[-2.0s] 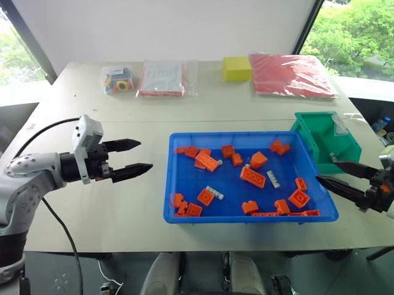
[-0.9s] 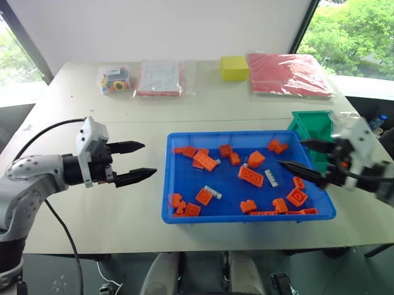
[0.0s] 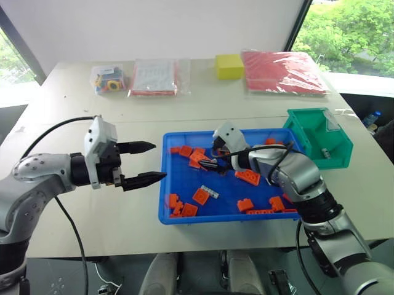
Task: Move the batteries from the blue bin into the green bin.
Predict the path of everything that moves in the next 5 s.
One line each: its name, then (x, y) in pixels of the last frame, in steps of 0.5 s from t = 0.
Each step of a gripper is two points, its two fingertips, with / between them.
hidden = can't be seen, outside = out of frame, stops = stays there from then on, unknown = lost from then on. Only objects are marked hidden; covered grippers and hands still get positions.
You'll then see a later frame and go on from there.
gray battery: (208, 191) (208, 191) (208, 191) (208, 191) (208, 191) (208, 191) (208, 190) (214, 185) (289, 134) (309, 141) hidden
long orange studded brick: (201, 160) (200, 158) (195, 160) (187, 171) (180, 180) stops
long orange hollow brick: (247, 176) (246, 175) (246, 175) (246, 175) (244, 174) (238, 177) (236, 177) hidden (240, 179) stops
left gripper: (156, 146)/(167, 174) (159, 144)/(170, 172) (160, 143)/(172, 171) (161, 143)/(173, 170) (163, 143)/(174, 170) (165, 140)/(175, 168) (165, 141)/(175, 169) (165, 140)/(175, 169) (167, 141)/(176, 168) (168, 137)/(178, 164) (169, 136)/(179, 163)
right gripper: (212, 149)/(198, 162) (206, 151)/(197, 163) (206, 149)/(199, 163) (215, 145)/(205, 163) (236, 154)/(225, 176) (224, 175)/(217, 198) (218, 179)/(212, 197) (217, 182)/(215, 188) (291, 134)/(288, 138) (320, 121)/(310, 134) (235, 143)/(227, 161)

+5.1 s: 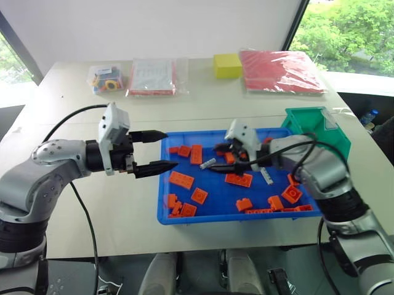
gray battery: (207, 163) (206, 164) (221, 155) (310, 117) hidden hidden hidden hidden hidden hidden hidden
long orange hollow brick: (238, 179) (237, 178) (236, 180) (238, 180) (238, 180) (238, 180) (238, 180) (237, 181) (236, 183) (236, 184) (236, 186)
small orange brick: (230, 157) (228, 157) hidden (231, 157) (231, 157) (231, 157) (231, 157) (230, 158) (230, 161) (232, 165) (234, 166)
rounded orange block: hidden hidden (250, 157) (252, 157) (252, 157) (252, 157) (252, 158) (252, 159) hidden hidden (262, 168)
left gripper: (169, 136)/(179, 163) (166, 134)/(177, 162) (166, 133)/(177, 161) (170, 136)/(179, 165) (171, 135)/(180, 163) (171, 134)/(181, 162) (171, 132)/(182, 160) (170, 129)/(181, 157) (170, 127)/(181, 155) stops
right gripper: (213, 148)/(206, 168) (211, 155)/(204, 169) (225, 154)/(223, 160) (312, 120)/(308, 125) (289, 130)/(283, 139) (266, 139)/(259, 152) (246, 147)/(238, 164) (240, 152)/(236, 171) (234, 157)/(234, 174) (236, 159)/(236, 175) (242, 160)/(241, 181)

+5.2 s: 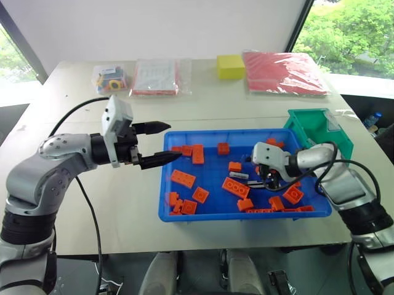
gray battery: (239, 175) (251, 159) (272, 133) hidden hidden hidden hidden hidden (324, 150) stops
left gripper: (171, 126)/(183, 154) (172, 130)/(183, 157) (173, 135)/(183, 163) (177, 139)/(185, 169) (179, 142)/(186, 174) (181, 143)/(188, 174) (182, 141)/(190, 172) (183, 140)/(191, 171) (183, 138)/(192, 170) (183, 136)/(193, 166) (185, 135)/(195, 166)
right gripper: (245, 160)/(243, 184) (257, 152)/(253, 169) (275, 133)/(272, 138) (310, 127)/(299, 137) (304, 143)/(289, 156) (283, 156)/(272, 175) (278, 161)/(270, 177) (274, 165)/(268, 180) (266, 167)/(265, 179) (261, 165)/(262, 184) (270, 161)/(267, 171)

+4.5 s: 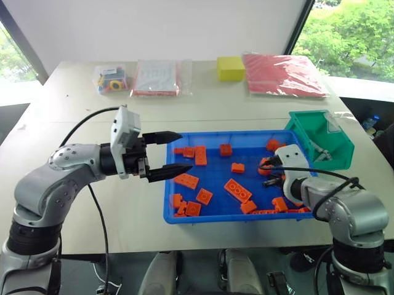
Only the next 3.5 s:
rounded orange block: (266, 166) (266, 164) (266, 164) (266, 164) (259, 161) (254, 158) stops
left gripper: (183, 136)/(193, 166) (185, 135)/(195, 166) (189, 136)/(198, 167) (190, 136)/(198, 167) (189, 136)/(198, 166) (189, 133)/(197, 163) (187, 129)/(196, 158) (185, 128)/(193, 158)
right gripper: (261, 165)/(262, 184) (270, 161)/(267, 171) (268, 166)/(270, 177) (266, 168)/(274, 179) (263, 156)/(265, 169) (290, 139)/(287, 148) (335, 120)/(322, 126) (331, 127)/(306, 136)

